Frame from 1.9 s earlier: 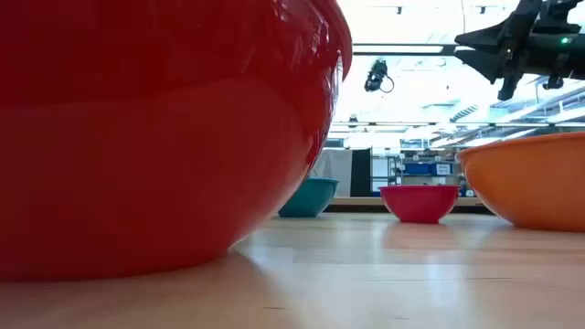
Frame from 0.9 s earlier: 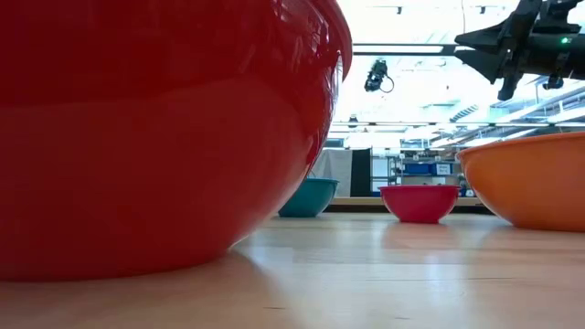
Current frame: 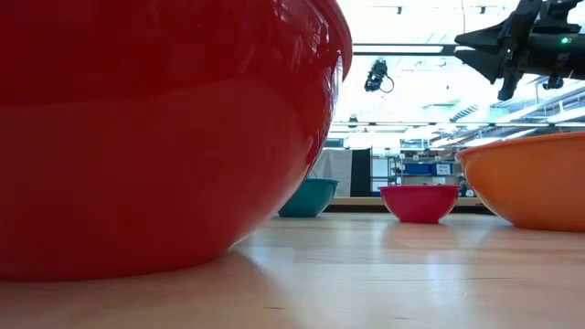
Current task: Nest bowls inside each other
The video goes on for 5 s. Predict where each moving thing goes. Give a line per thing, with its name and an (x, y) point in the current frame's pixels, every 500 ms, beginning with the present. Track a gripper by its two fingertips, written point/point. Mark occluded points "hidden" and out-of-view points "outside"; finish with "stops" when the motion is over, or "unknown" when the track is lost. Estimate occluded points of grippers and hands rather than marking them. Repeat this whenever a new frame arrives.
black robot gripper: (454, 39)/(453, 53) (454, 39)/(453, 53) (454, 39)/(453, 53) (455, 38)/(454, 52) (455, 29)/(454, 44) (433, 18)/(436, 33) (401, 5)/(403, 20) (373, 28)/(374, 42) (391, 82)/(393, 88) (432, 130)/(438, 130) (451, 157)/(459, 157)

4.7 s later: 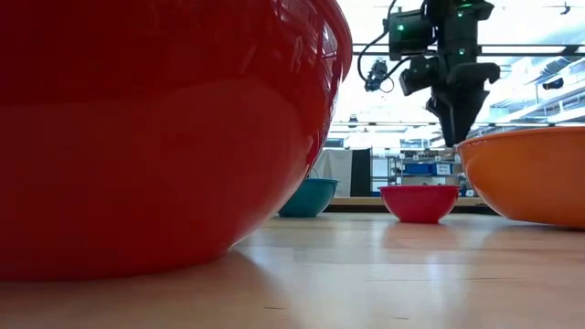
orange bowl: (544, 175) (539, 179) (526, 177) (483, 166) (444, 170) (453, 168) (454, 146) (456, 125) hidden hidden hidden
small pink bowl: (419, 203) (417, 203) (399, 203) (375, 202) hidden (375, 202) stops
black robot gripper: (449, 147)/(457, 146) (452, 164)/(460, 164) (449, 175)/(457, 176) (433, 172)/(440, 173) (422, 165)/(428, 167) (435, 162)/(440, 164) (437, 146)/(442, 148) (439, 130)/(444, 132) outside outside outside

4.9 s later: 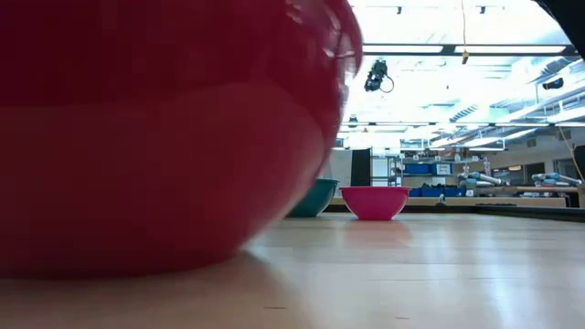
large red bowl: (154, 126) (166, 126) (177, 125) stops
black robot gripper: outside outside outside outside outside outside outside outside (347, 123)/(361, 131) (340, 119)/(355, 126) (335, 106)/(352, 113)

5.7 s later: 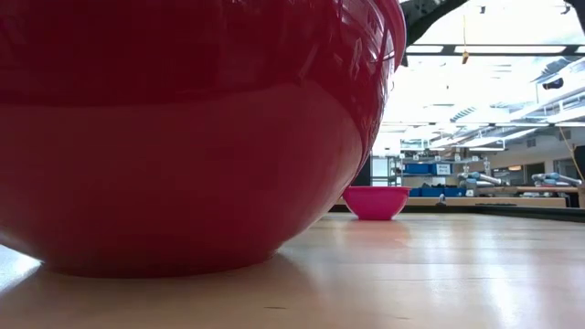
small pink bowl: (375, 202) (375, 202) (379, 202) (393, 202) stops
black robot gripper: (329, 139)/(349, 147) (327, 182)/(348, 189) (332, 190)/(338, 192) (313, 149)/(319, 152) (298, 87)/(304, 90) outside outside outside outside outside (412, 169)/(429, 170)

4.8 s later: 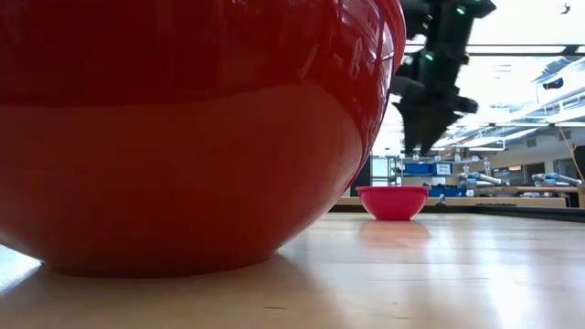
black robot gripper: (408, 156)/(422, 156) (418, 188)/(439, 191) (406, 202)/(424, 206) (387, 187)/(392, 190) (349, 108)/(356, 111) outside outside outside outside outside (306, 34)/(324, 53)

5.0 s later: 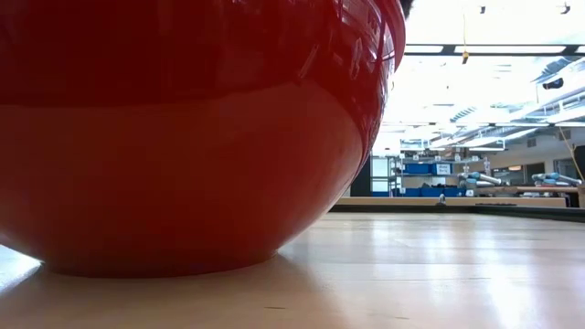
black robot gripper: (306, 34)/(324, 53) (364, 63)/(376, 83) (423, 66)/(426, 86) (438, 92)/(440, 109) (440, 110)/(441, 124) (441, 125)/(442, 136) stops

